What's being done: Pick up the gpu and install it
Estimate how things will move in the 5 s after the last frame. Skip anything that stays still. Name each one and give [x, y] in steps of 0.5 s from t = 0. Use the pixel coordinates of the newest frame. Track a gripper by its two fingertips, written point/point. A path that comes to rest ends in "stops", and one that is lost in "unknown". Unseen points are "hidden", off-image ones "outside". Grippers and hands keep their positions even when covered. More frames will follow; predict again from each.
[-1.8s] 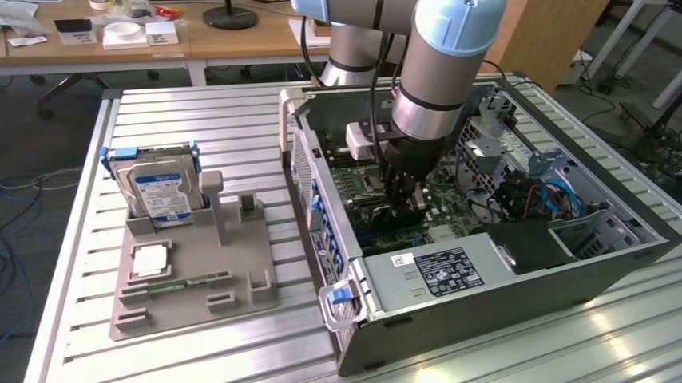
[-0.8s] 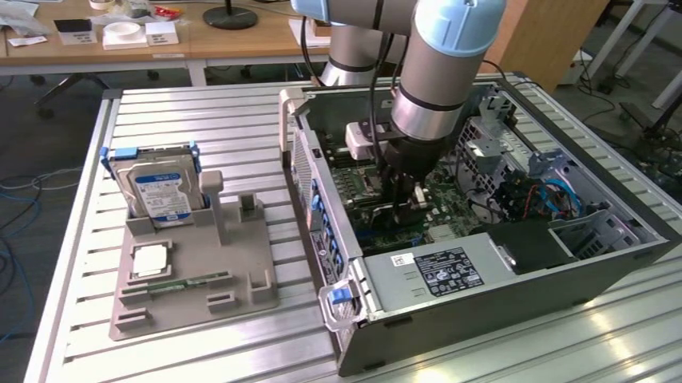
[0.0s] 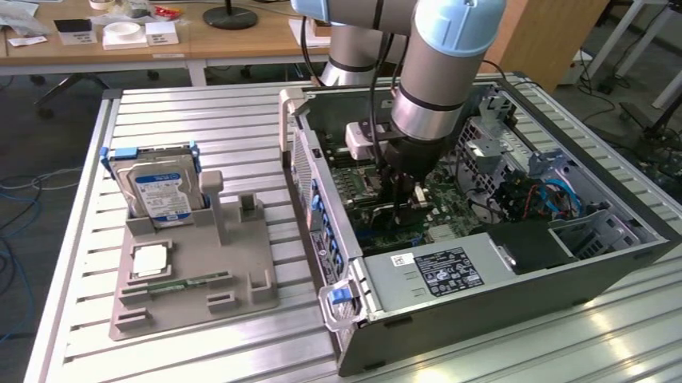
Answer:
gripper: [384, 202]/[394, 226] [384, 202]/[395, 226] [385, 199]/[395, 223] [386, 196]/[396, 220] [387, 192]/[398, 217] [388, 188]/[399, 212] [389, 184]/[401, 209] stops

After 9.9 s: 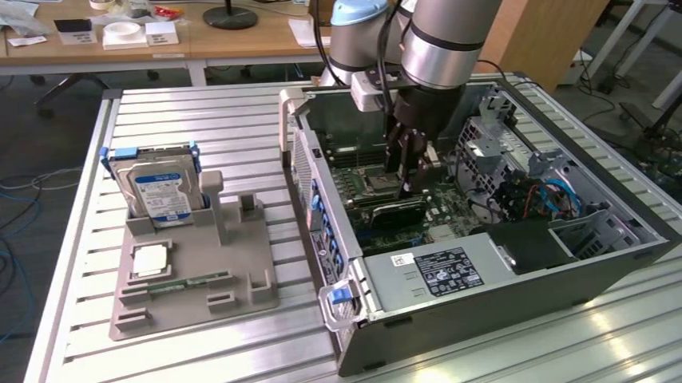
gripper: [391, 172]/[402, 196] [391, 172]/[402, 196] [391, 172]/[402, 196] [391, 172]/[402, 196] [392, 176]/[400, 193] [395, 182]/[397, 187] [396, 184]/[396, 185] [396, 185]/[396, 185] [394, 188]/[395, 189] stops

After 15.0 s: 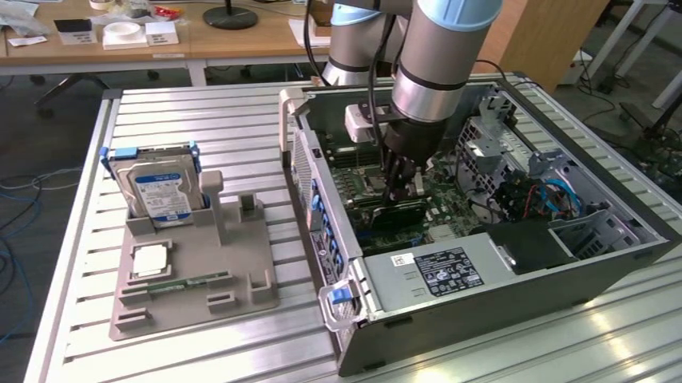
gripper: [389, 203]/[389, 203] [388, 203]/[389, 204] [388, 204]/[388, 204] [388, 204]/[388, 204] [388, 204]/[388, 204] [387, 204]/[388, 205] [388, 201]/[388, 201] [390, 196]/[390, 196] [391, 191]/[392, 191] [393, 185]/[393, 186] [394, 180]/[395, 181]

